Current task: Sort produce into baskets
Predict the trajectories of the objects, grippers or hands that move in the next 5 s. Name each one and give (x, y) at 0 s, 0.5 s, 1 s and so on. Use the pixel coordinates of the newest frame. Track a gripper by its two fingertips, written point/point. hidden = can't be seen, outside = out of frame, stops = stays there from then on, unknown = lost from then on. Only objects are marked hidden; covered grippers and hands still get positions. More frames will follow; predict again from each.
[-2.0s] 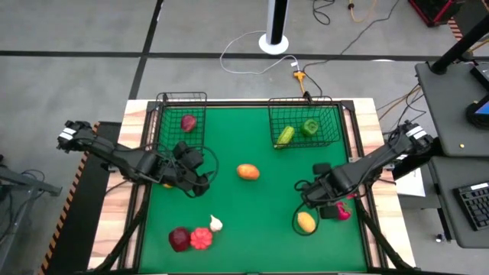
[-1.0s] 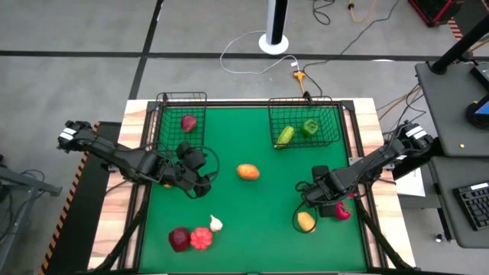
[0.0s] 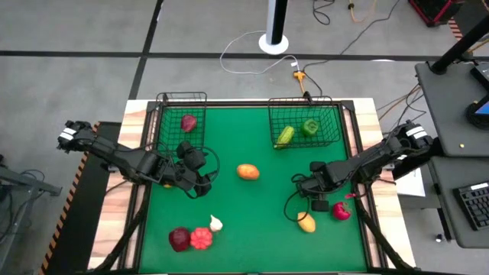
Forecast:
red chili pepper: hidden (298, 190) (294, 147) (291, 112) (292, 116) (291, 118) (295, 117) (298, 117) (294, 120) stops
robot's left gripper: (210, 155)/(218, 170) (210, 155)/(218, 170) (210, 153)/(218, 169) (210, 153)/(218, 169) (210, 153)/(218, 169) (209, 153)/(218, 168) (209, 152)/(218, 168) (209, 152)/(218, 168) (209, 152)/(218, 168) (218, 160)/(224, 177) (248, 176)/(248, 195)
robot's right gripper: (312, 194)/(312, 189) (295, 190)/(295, 185) (276, 134)/(277, 128) (286, 111)/(287, 106) (285, 116)/(286, 112) (285, 118)/(286, 114) (290, 113)/(292, 109) (295, 115)/(296, 111) (294, 119)/(297, 112) (297, 121)/(301, 114) (307, 167)/(310, 160)

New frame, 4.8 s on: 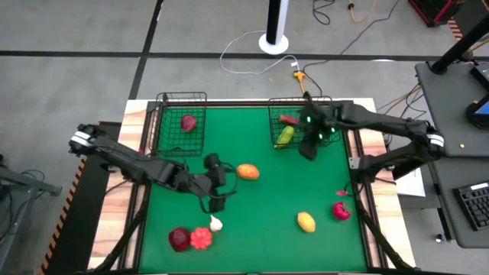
robot's left gripper: (235, 172)/(238, 191) (276, 188)/(271, 206) (299, 200)/(290, 216) (304, 207)/(295, 222) (307, 212)/(298, 227) (309, 215)/(300, 230) (308, 214)/(300, 229) (309, 215)/(301, 229) (308, 215)/(302, 227) stops
robot's right gripper: (299, 147)/(302, 140) (316, 183)/(319, 176) (319, 182)/(322, 175) (318, 181)/(321, 173) (317, 181)/(321, 174) (317, 180)/(320, 172) (317, 180)/(320, 172) (317, 180)/(320, 172) (317, 180)/(320, 172) (317, 180)/(320, 172) (317, 192)/(321, 185)

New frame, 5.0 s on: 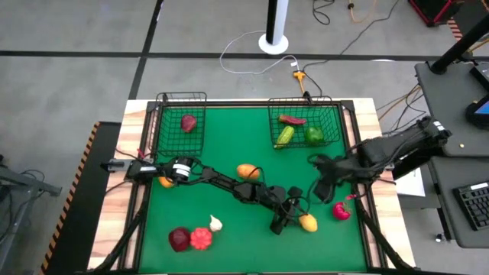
yellow mango: (308, 222) hidden hidden hidden (304, 223) (302, 223) (303, 223) (303, 223) (299, 222) stops
robot's left gripper: (306, 217)/(302, 225) (305, 215)/(301, 224) (305, 215)/(301, 223) (303, 211)/(298, 220) (302, 208)/(296, 220) (303, 212)/(295, 225) (303, 206)/(294, 219) (303, 216)/(293, 228) stops
robot's right gripper: (317, 192)/(321, 185) (320, 221)/(325, 214) (320, 232)/(323, 227) (317, 228)/(319, 225) (315, 227)/(316, 224) (313, 226)/(314, 224) (320, 217)/(320, 216) (318, 229)/(318, 228) (312, 225)/(313, 224) (308, 223)/(309, 222) (308, 222)/(308, 221)

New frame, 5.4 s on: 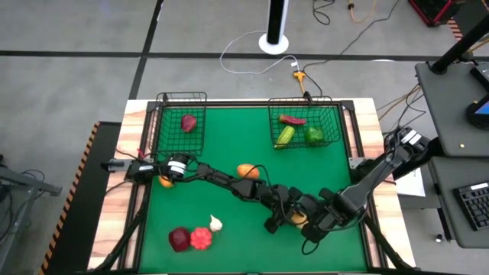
yellow mango: (299, 219) (289, 214) (276, 206) (260, 196) (206, 128) (175, 115) (168, 128) (172, 131) (174, 132) hidden hidden
robot's left gripper: (301, 217)/(296, 224) (295, 213)/(290, 220) (286, 210)/(281, 216) (262, 192)/(257, 198) (208, 115)/(208, 124) (168, 108)/(173, 113) (170, 126)/(174, 131) (174, 126)/(178, 131) (173, 121)/(180, 130) (188, 130)/(196, 140) (198, 164)/(203, 177)
robot's right gripper: (308, 220)/(309, 218) (306, 213)/(307, 212) (306, 212)/(306, 211) (307, 212)/(307, 211) (306, 213)/(307, 212) (303, 207)/(303, 206) (300, 203)/(300, 201) (300, 203)/(300, 201) (300, 202)/(300, 201) (296, 194)/(296, 193) (298, 201)/(299, 198)

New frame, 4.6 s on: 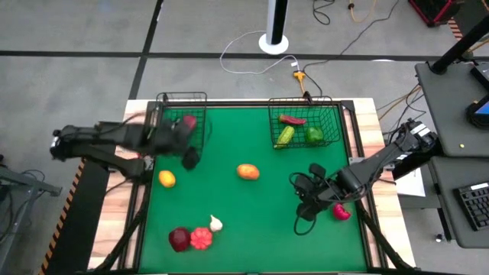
pink dragon fruit: (342, 211) (342, 211) (342, 211) (342, 211) (342, 211) (342, 211) (342, 212) (319, 212) (274, 192) (239, 187) (225, 184)
robot's left gripper: (192, 136)/(199, 146) (198, 167)/(204, 180) (202, 170)/(208, 183) (201, 169)/(207, 182) (201, 169)/(207, 182) (201, 169)/(208, 182) (201, 169)/(208, 182) (202, 168)/(208, 181) (212, 175)/(216, 190) (213, 176)/(217, 191) (216, 178)/(221, 197)
robot's right gripper: (295, 193)/(295, 191) (301, 205)/(303, 201) (336, 213)/(344, 204) (337, 211)/(350, 202) (338, 217)/(351, 208) (334, 215)/(347, 207) (334, 216)/(346, 208) (317, 217)/(327, 210) (270, 197)/(274, 185) (231, 195)/(231, 176) (222, 191)/(221, 172)

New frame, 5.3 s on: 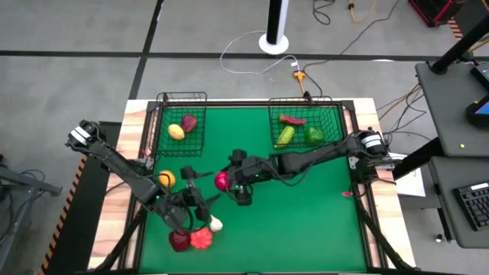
pink dragon fruit: (224, 181) (224, 180) (224, 180) (224, 181) (223, 180) (213, 163) (181, 124) (182, 123) (182, 129) (184, 132) (186, 134)
robot's left gripper: (214, 174)/(221, 194) (217, 175)/(223, 195) (220, 169)/(227, 189) (222, 173)/(228, 189) (223, 173)/(228, 190) (211, 155)/(218, 171) (174, 127)/(183, 140) (179, 122)/(187, 134) (180, 123)/(189, 134) (181, 129)/(190, 138) (182, 129)/(192, 139)
robot's right gripper: (222, 189)/(221, 171) (223, 188)/(221, 170) (223, 189)/(222, 171) (223, 192)/(221, 174) (225, 192)/(223, 172) (238, 180)/(236, 158) (243, 181)/(242, 161) stops

